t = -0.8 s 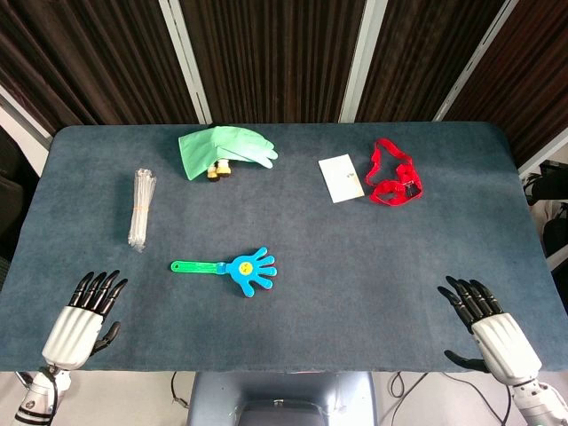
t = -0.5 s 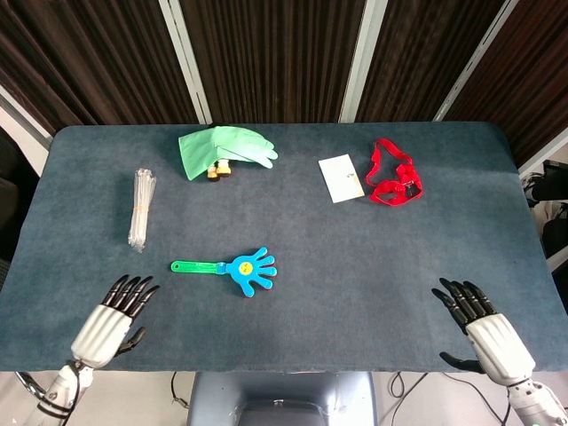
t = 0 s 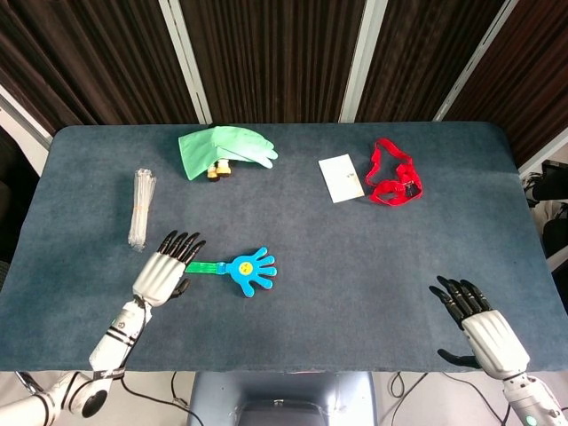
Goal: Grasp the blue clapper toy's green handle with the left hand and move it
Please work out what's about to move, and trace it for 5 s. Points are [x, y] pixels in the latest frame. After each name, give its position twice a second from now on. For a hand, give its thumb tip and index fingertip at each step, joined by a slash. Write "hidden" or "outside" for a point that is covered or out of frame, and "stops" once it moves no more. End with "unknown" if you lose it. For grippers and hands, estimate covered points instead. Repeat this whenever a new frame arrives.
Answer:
blue hand-shaped clapper toy with green handle: [229, 270] [229, 270] [229, 270] [229, 270] [228, 271] [230, 267] [233, 265] [240, 267] [236, 233] [246, 259] [227, 232]
left robot hand: [188, 280]/[205, 241] [206, 274]/[216, 248] [210, 274]/[216, 257] [210, 273]/[214, 259] [210, 271]/[213, 258] [210, 270]/[214, 258] [214, 270]/[217, 259] [222, 273]/[224, 261] [215, 249]/[217, 237] [226, 268]/[229, 255] [207, 247]/[209, 233]

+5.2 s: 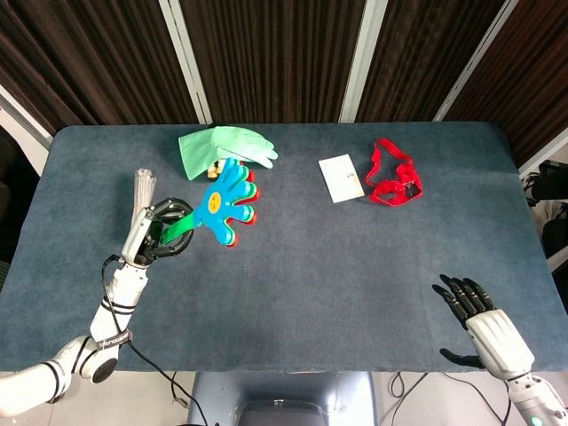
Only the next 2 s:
blue hand-shaped clapper toy with green handle: [211, 207] [248, 269] [239, 272] [229, 265] [229, 265]
left robot hand: [192, 229]/[193, 213] [228, 274]/[232, 262] [219, 275]/[223, 261] [209, 277]/[221, 241] [192, 282]/[208, 246]

